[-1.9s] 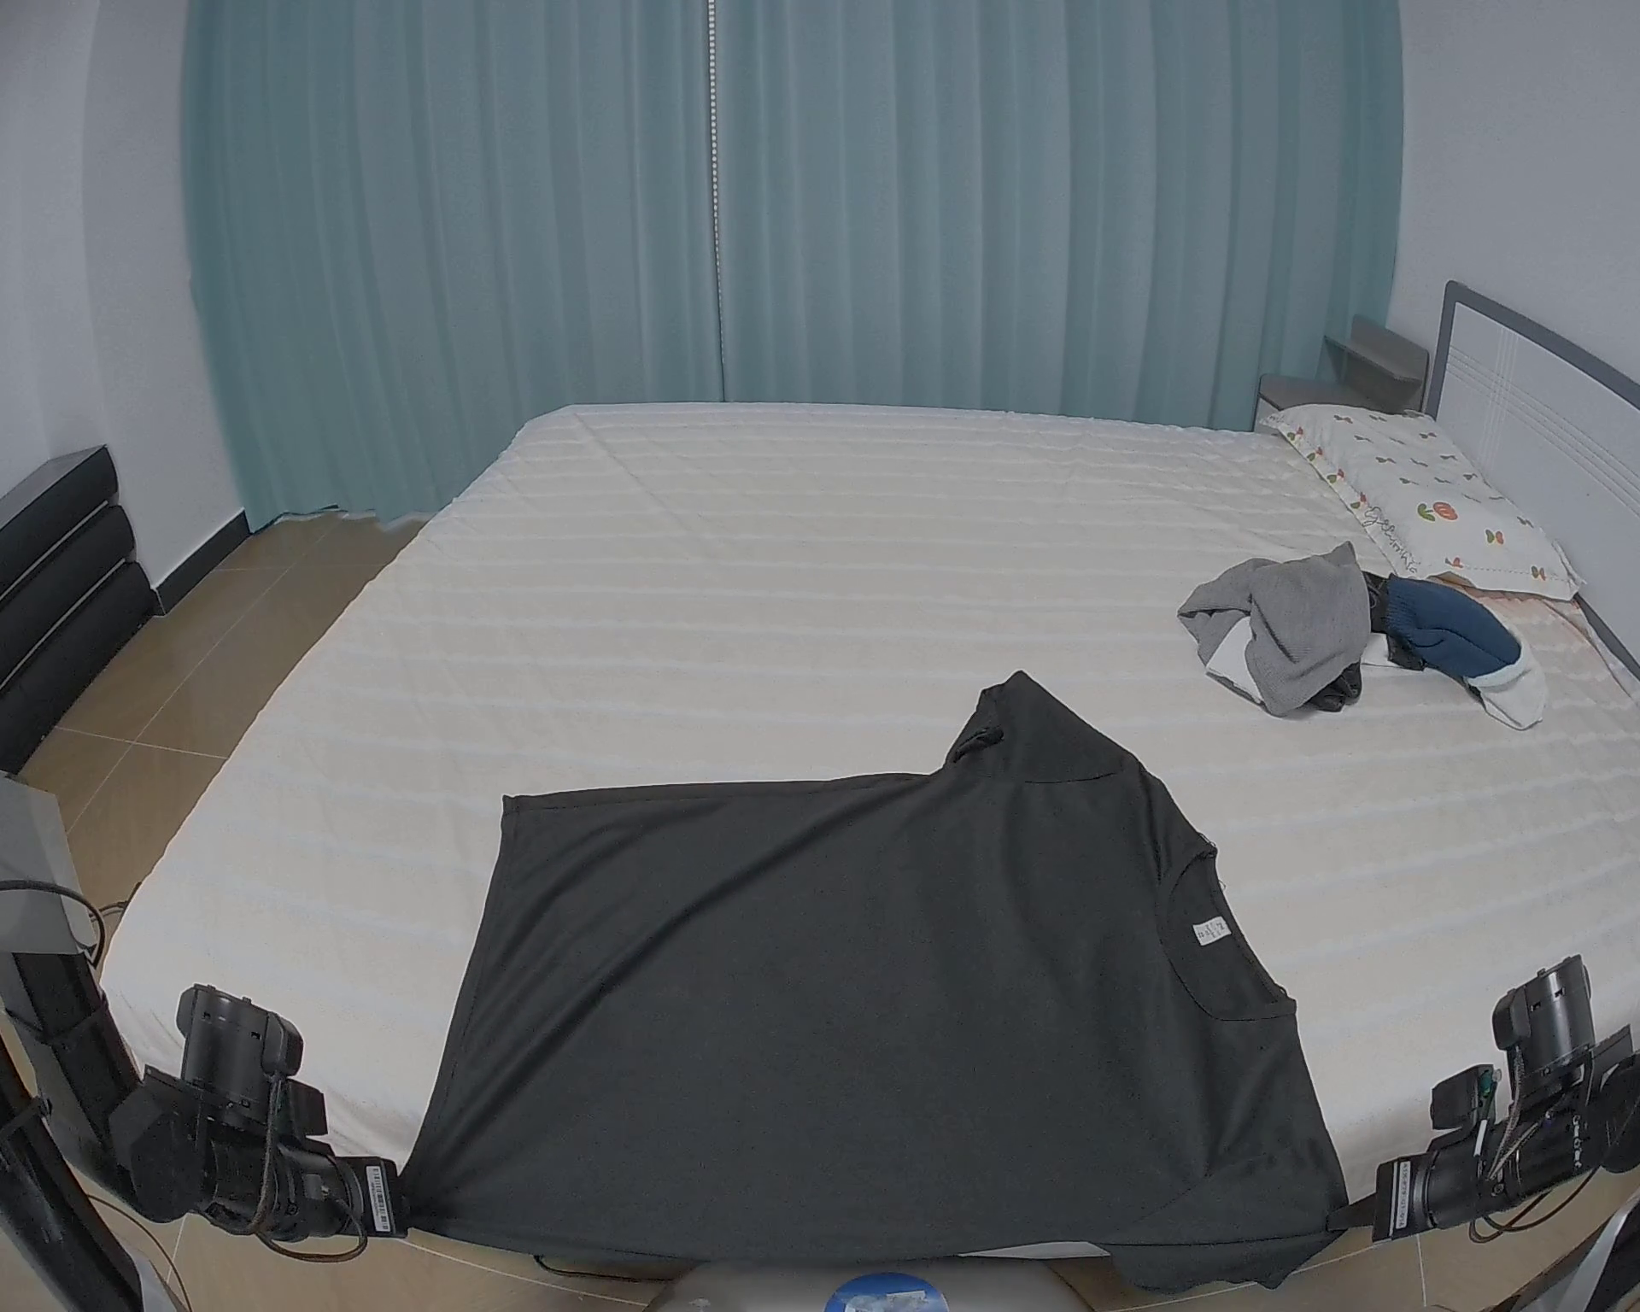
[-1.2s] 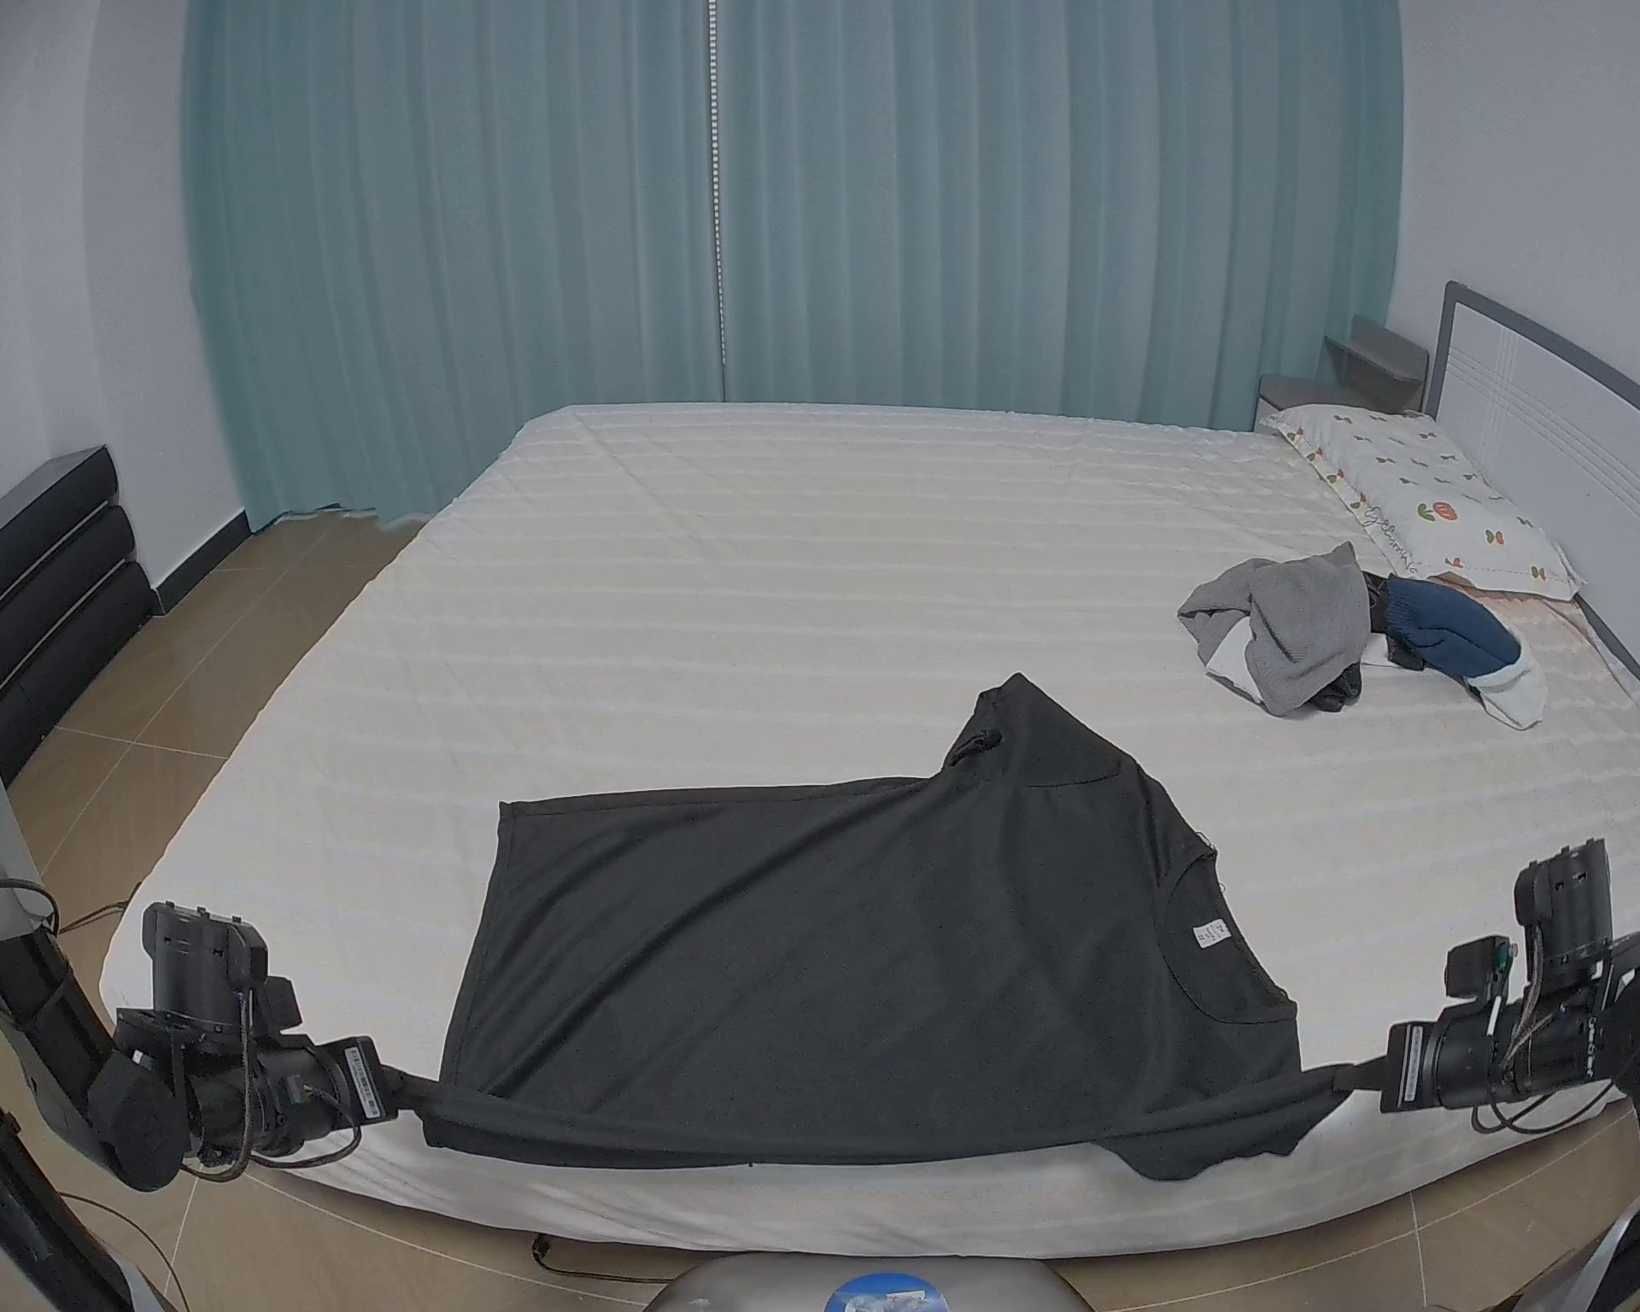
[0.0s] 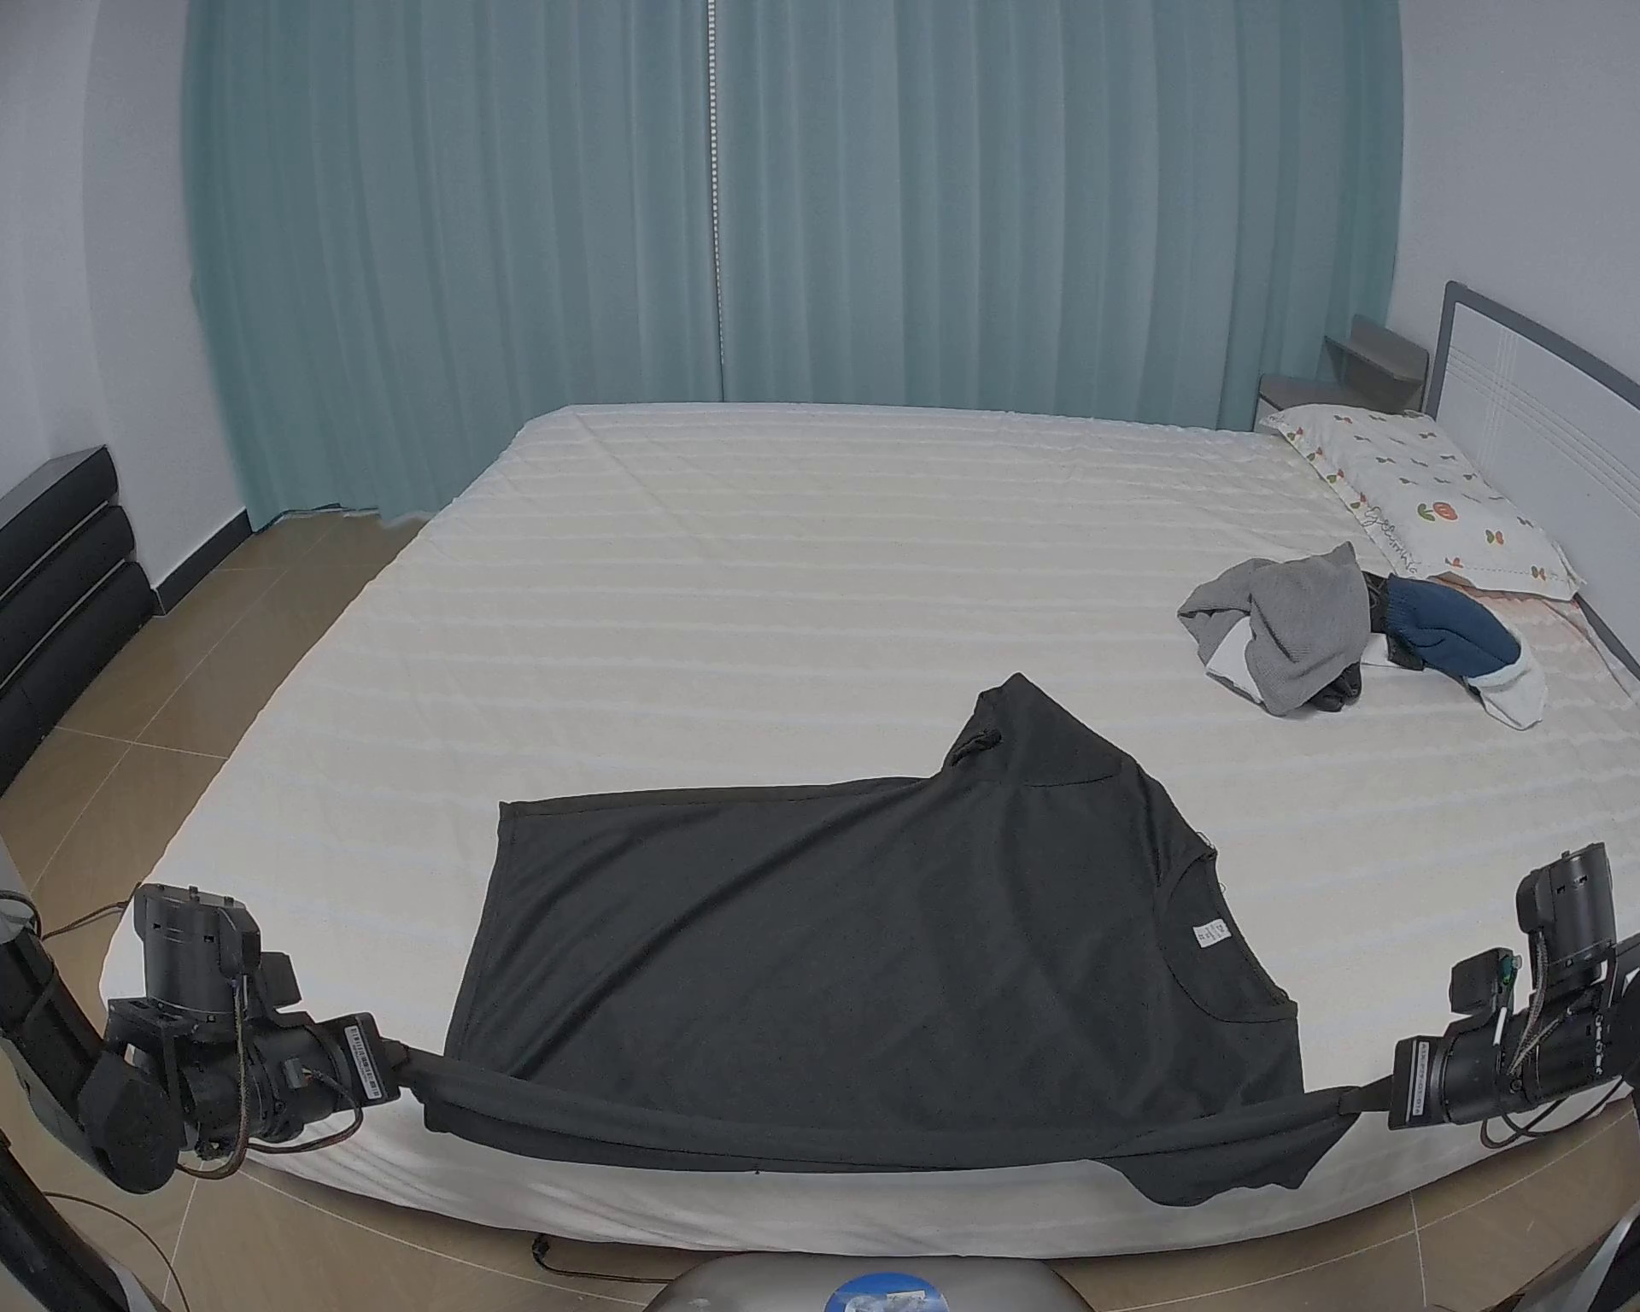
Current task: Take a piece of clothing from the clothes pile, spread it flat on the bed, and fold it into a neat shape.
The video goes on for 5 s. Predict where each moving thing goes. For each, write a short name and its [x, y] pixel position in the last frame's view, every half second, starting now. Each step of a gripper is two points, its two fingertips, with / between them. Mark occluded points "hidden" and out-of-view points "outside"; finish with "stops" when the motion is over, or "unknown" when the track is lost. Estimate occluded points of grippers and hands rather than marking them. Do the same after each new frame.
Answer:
dark gray T-shirt: [887, 969] [885, 956] [883, 952] [882, 950] [881, 948] [881, 948] [881, 948] [881, 948] [881, 926] [881, 912] [881, 912]
robot's left gripper: [392, 1053]/[398, 1052] [401, 1006]/[407, 1004] [430, 966]/[436, 964] [446, 975]/[451, 973] [458, 986]/[464, 984] [420, 1004]/[509, 966] [417, 1006]/[497, 950] [431, 1063]/[497, 989] [440, 1074]/[504, 999] stops
robot's right gripper: [1350, 1091]/[1354, 1091] [1337, 1021]/[1341, 1022] [1289, 963]/[1293, 964] [1262, 948]/[1267, 949] [1236, 950]/[1240, 952] [1192, 930]/[1275, 959] [1195, 970]/[1275, 1022] [1179, 1022]/[1251, 1089] [1166, 977]/[1231, 1050] [1152, 987]/[1220, 1056] [1149, 979]/[1215, 1049]

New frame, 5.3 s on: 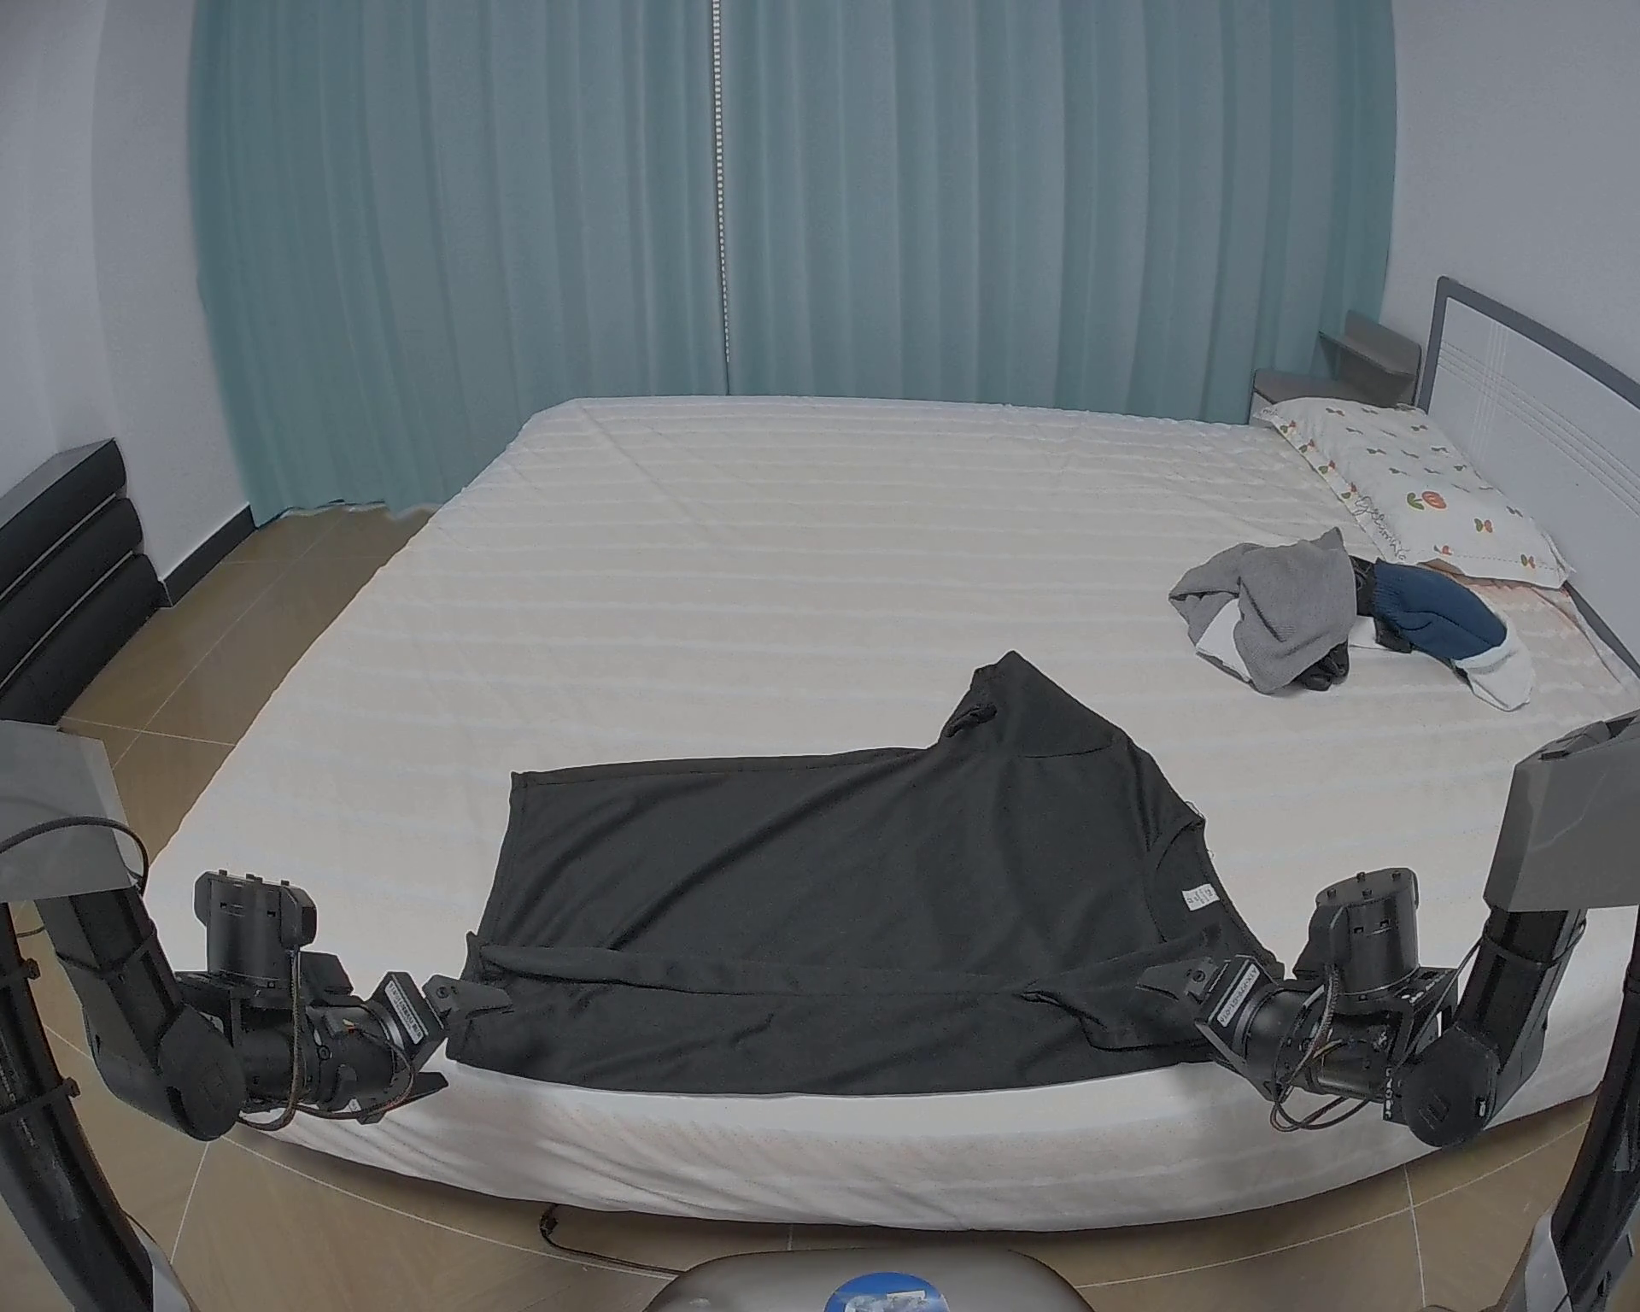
robot's right gripper: [1150, 966]/[1216, 1038] [1143, 963]/[1206, 1037] [1176, 1000]/[1180, 1005] [1195, 983]/[1198, 987] [1202, 1016]/[1205, 1020] [1197, 967]/[1261, 1038] [1213, 909]/[1264, 986] [1187, 898]/[1246, 956] [1176, 910]/[1233, 967] [1217, 926]/[1220, 930] [1226, 909]/[1229, 912]

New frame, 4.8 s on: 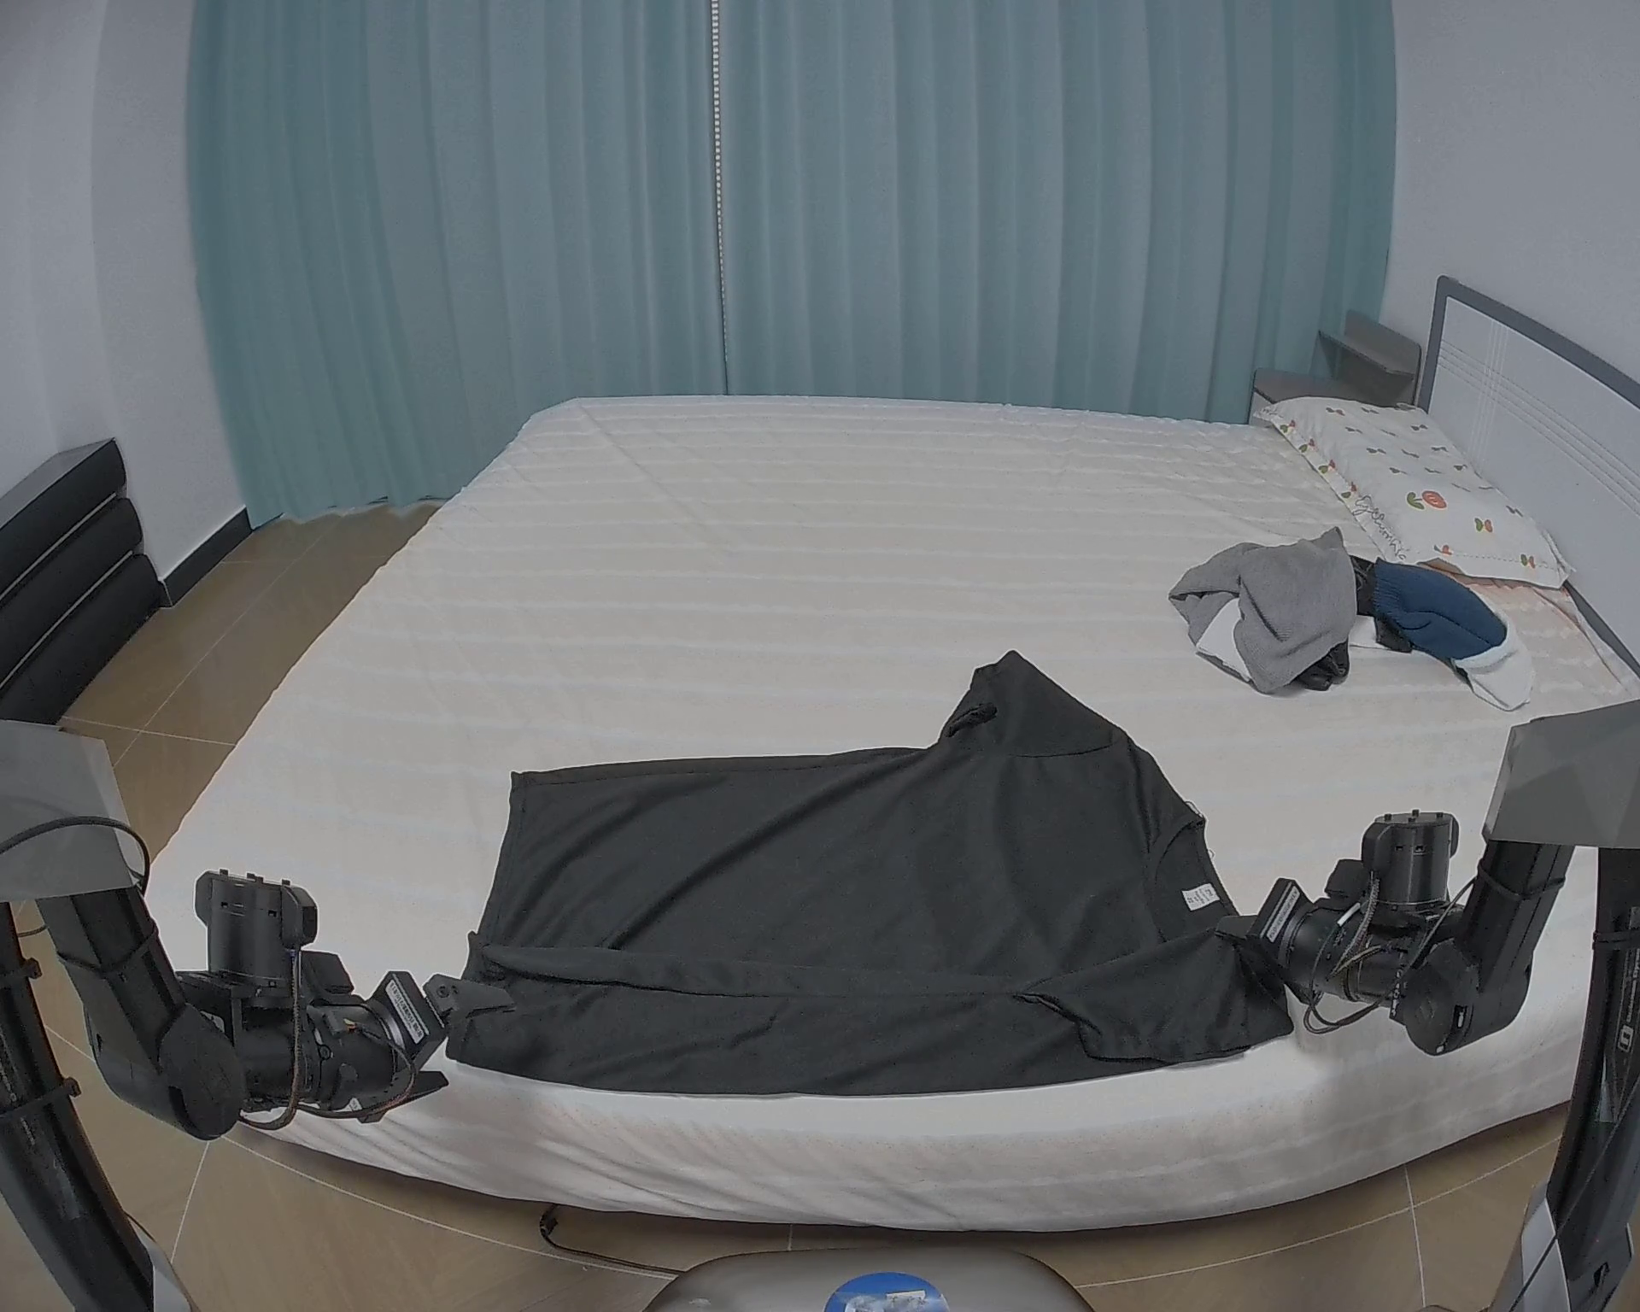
robot's left gripper: [444, 1077]/[507, 1004] [444, 1075]/[507, 1001] [441, 981]/[496, 898] [536, 977]/[611, 902] [516, 931]/[585, 854] [456, 890]/[512, 805] [491, 914]/[561, 845] [486, 935]/[563, 872] [499, 935]/[549, 898] [505, 927]/[510, 924] [479, 909]/[484, 905]
robot's right gripper: [1225, 914]/[1228, 917] [1227, 900]/[1233, 909] [1223, 855]/[1268, 924] [1267, 830]/[1308, 904] [1274, 826]/[1315, 900] [1262, 829]/[1304, 902] [1215, 819]/[1262, 890] [1216, 837]/[1265, 906] stops

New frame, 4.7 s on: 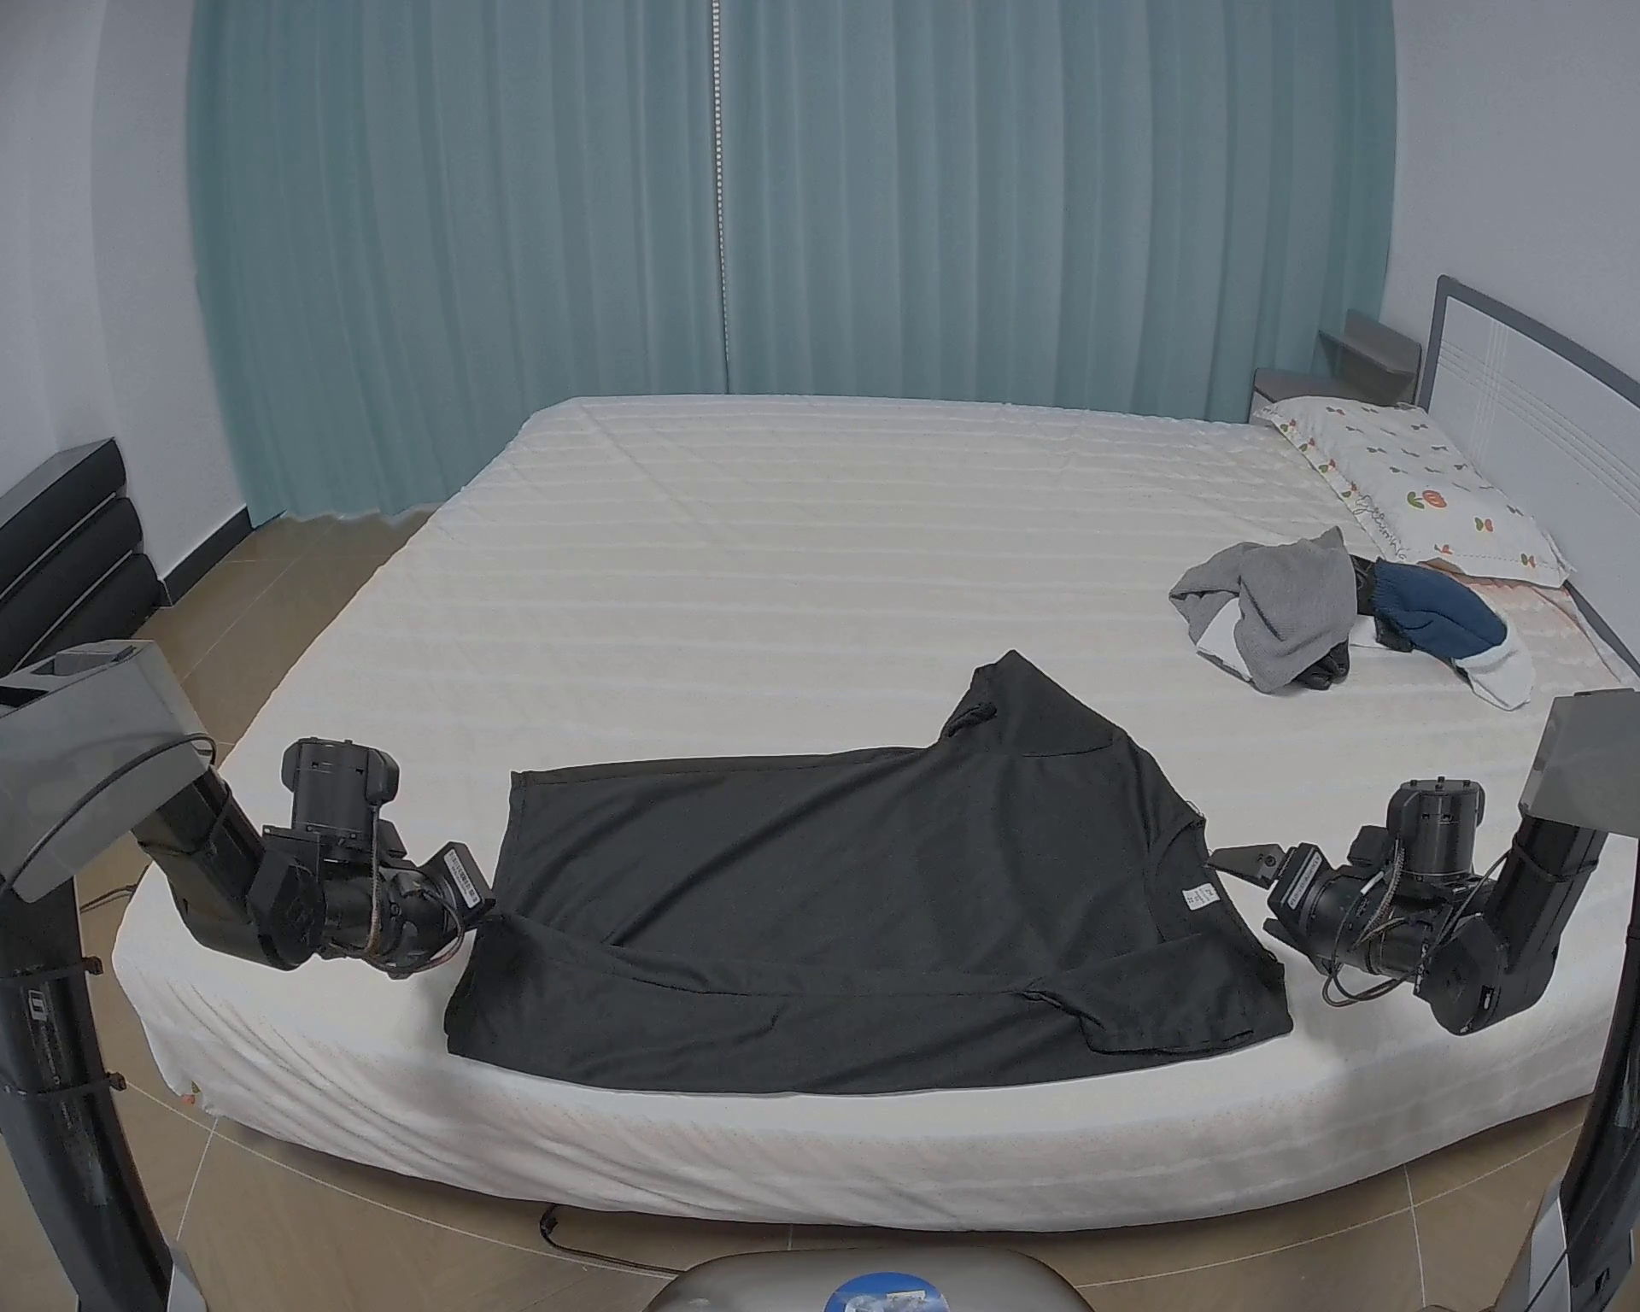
robot's left gripper: [489, 913]/[494, 909] [477, 905]/[481, 901] [476, 904]/[481, 900] [476, 908]/[480, 904] [455, 915]/[459, 912] [438, 917]/[443, 913] [421, 929]/[426, 926] [412, 929]/[417, 926] [438, 927]/[443, 925] [461, 936]/[466, 934] [437, 959]/[507, 916]
robot's right gripper: [1218, 848]/[1270, 912] [1203, 854]/[1258, 915] [1178, 871]/[1240, 917] [1201, 920]/[1215, 928] [1235, 883]/[1239, 886] [1244, 856]/[1247, 859] [1284, 871]/[1287, 874] [1288, 878]/[1291, 881] [1254, 871]/[1257, 874] [1234, 888]/[1238, 891] [1204, 867]/[1258, 913]

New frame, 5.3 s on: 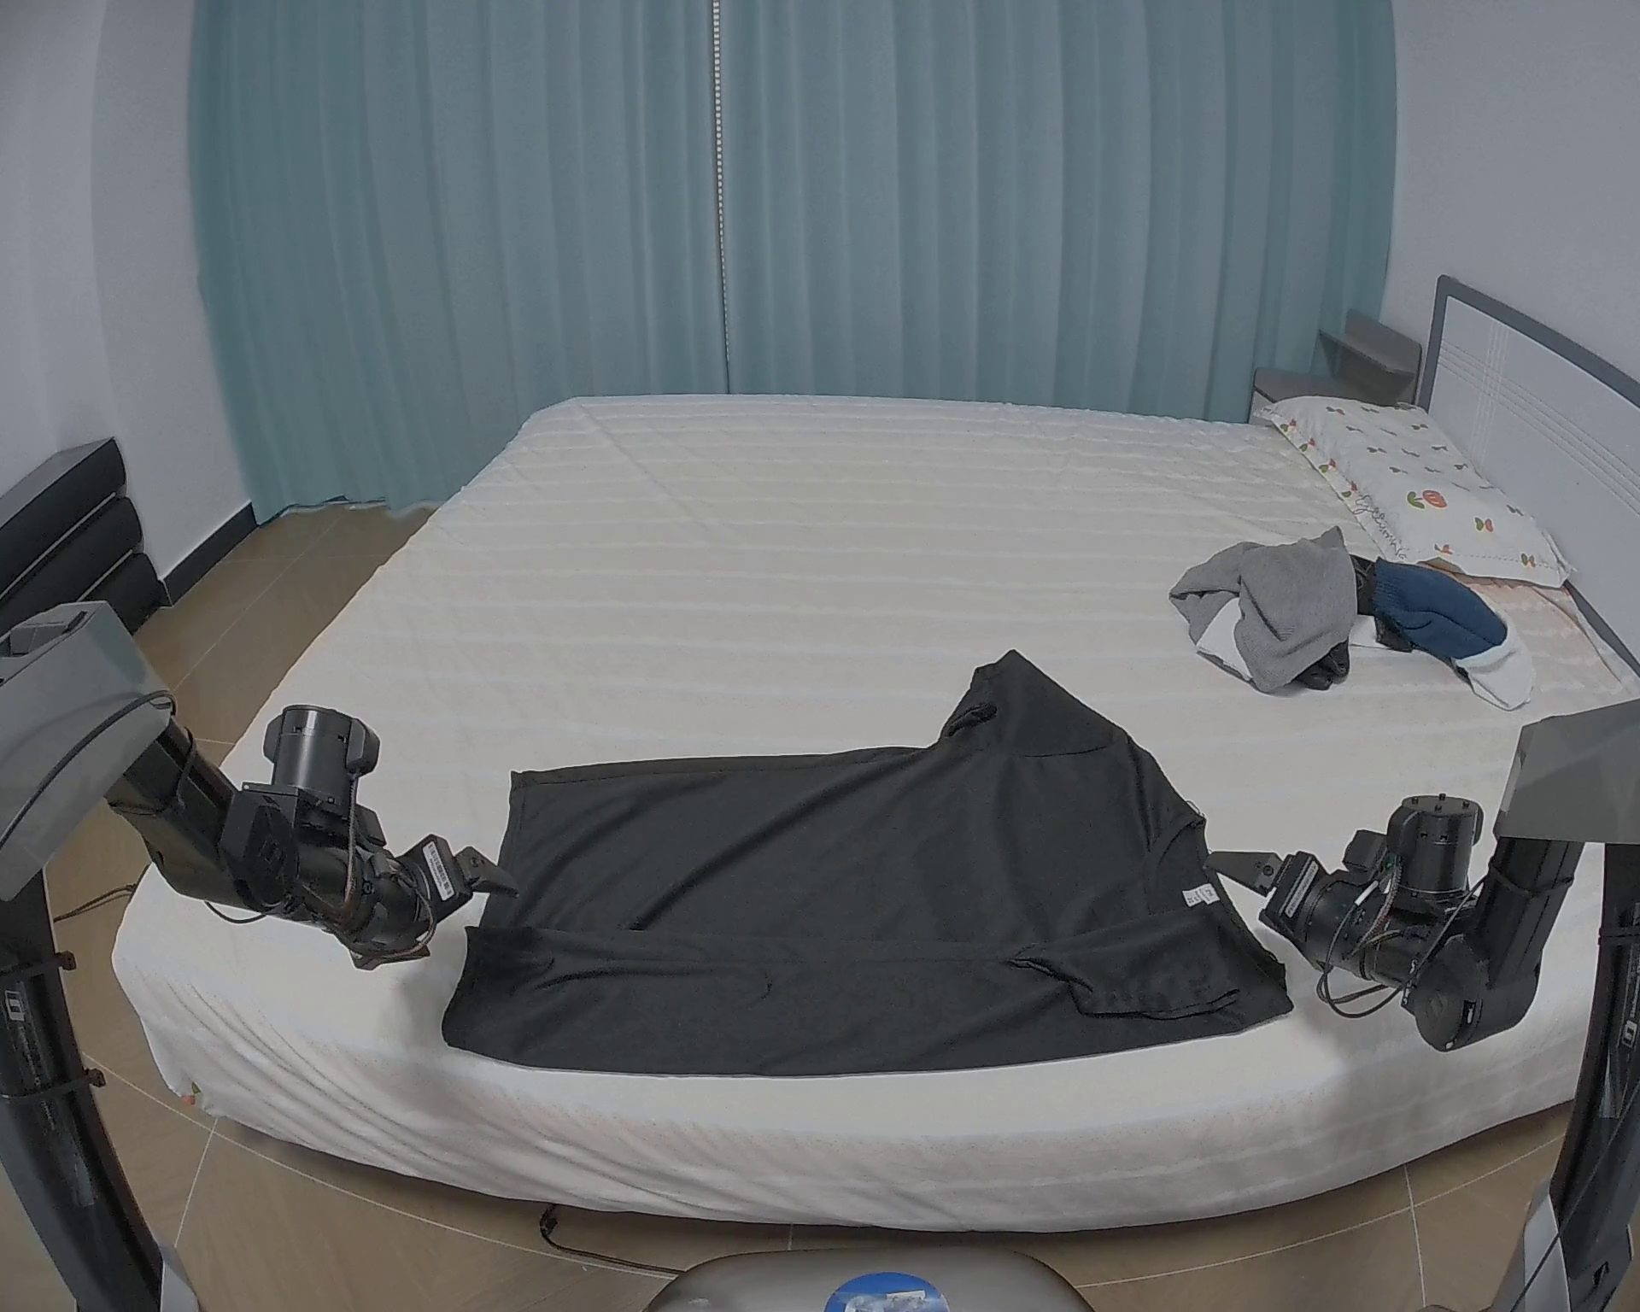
dark gray T-shirt: [879, 902] [879, 902] [892, 899] [915, 917] [920, 961] [913, 966] [887, 985] [887, 1010] stops
robot's left gripper: [424, 944]/[508, 885] [419, 913]/[497, 838] [421, 911]/[497, 835] [435, 915]/[513, 841] [442, 916]/[518, 837] [451, 913]/[526, 833] [449, 909]/[526, 830] [452, 866]/[528, 797] [480, 859]/[548, 810] [489, 866]/[548, 823] [503, 818]/[506, 815]
robot's right gripper: [1221, 844]/[1269, 901] [1254, 816]/[1295, 880] [1255, 816]/[1296, 880] [1252, 815]/[1293, 879] [1251, 814]/[1293, 878] [1251, 814]/[1292, 878] [1246, 817]/[1288, 880] [1242, 817]/[1284, 880] [1235, 817]/[1277, 880] [1223, 824]/[1267, 886] [1183, 781]/[1232, 843]

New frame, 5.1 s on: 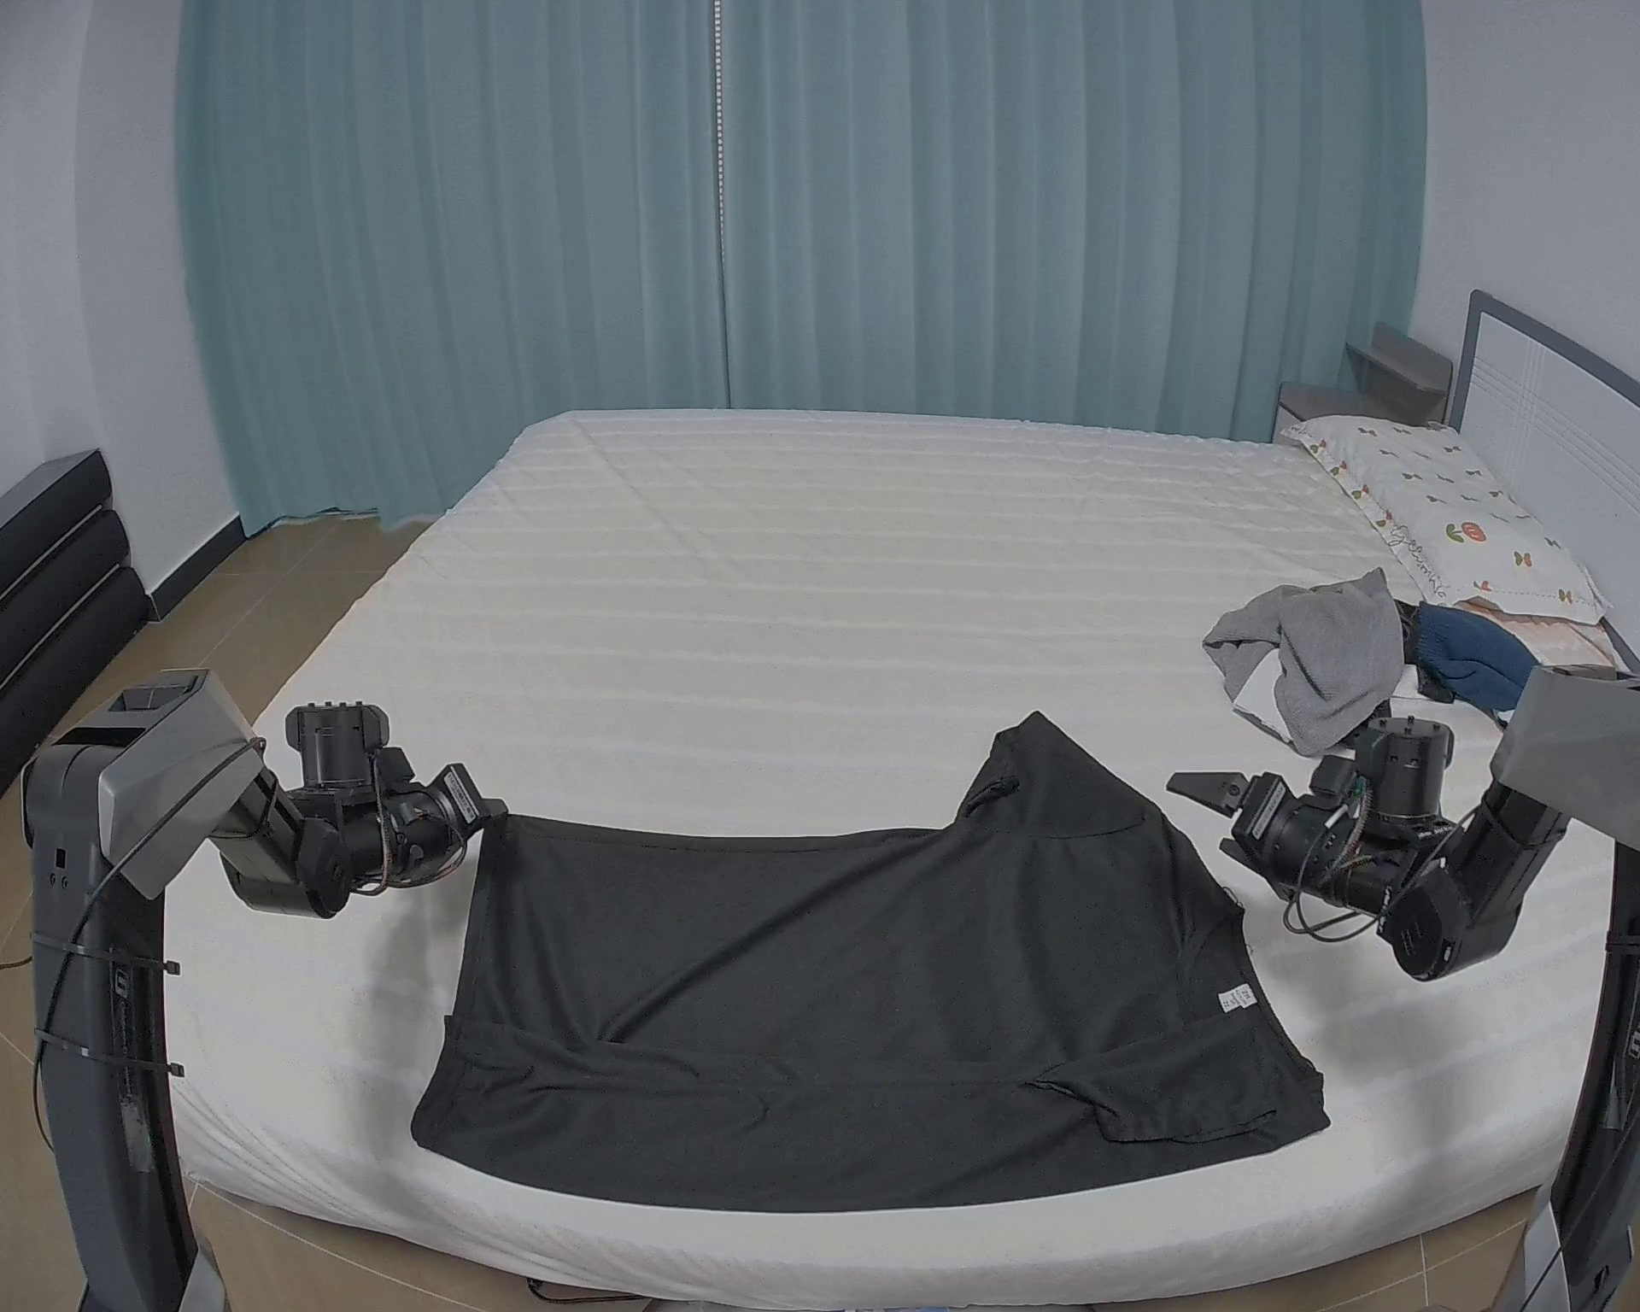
robot's left gripper: [496, 808]/[499, 804] [472, 805]/[476, 801] [460, 800]/[463, 796] [462, 799]/[466, 795] [465, 791]/[468, 787] [465, 791]/[468, 787] [474, 795]/[477, 791] [475, 797]/[479, 794] [474, 790]/[477, 786] [476, 783]/[479, 779] [467, 800]/[471, 797]
robot's right gripper: [1167, 766]/[1218, 827] [1110, 731]/[1173, 783] [1091, 736]/[1154, 784] [1090, 764]/[1121, 787] [1135, 756]/[1139, 759] [1119, 752]/[1153, 777] [1082, 764]/[1143, 799] [1126, 770]/[1130, 772] [1163, 737]/[1167, 740] [1182, 732]/[1186, 735] [1193, 757]/[1197, 761]

